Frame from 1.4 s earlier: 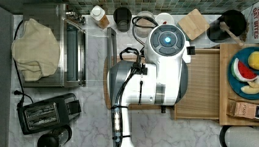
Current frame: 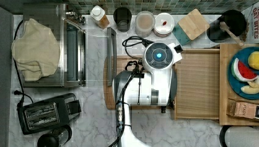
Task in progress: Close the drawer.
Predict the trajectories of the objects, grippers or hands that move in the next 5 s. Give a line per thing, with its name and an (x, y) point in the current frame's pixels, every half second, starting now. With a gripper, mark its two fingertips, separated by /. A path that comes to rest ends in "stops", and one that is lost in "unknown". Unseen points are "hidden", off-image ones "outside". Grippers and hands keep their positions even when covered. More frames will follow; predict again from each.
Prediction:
wooden drawer with black handle: (198, 84) (198, 84) (198, 84) (199, 83) (201, 83) (209, 83) (232, 84) (240, 84) stops
gripper: (155, 69)/(152, 68) (154, 80)/(151, 79) (155, 81)/(152, 81) (160, 77)/(157, 76) (164, 77)/(161, 76) (170, 75)/(167, 76) (198, 77)/(195, 77) (209, 76)/(205, 76) stops

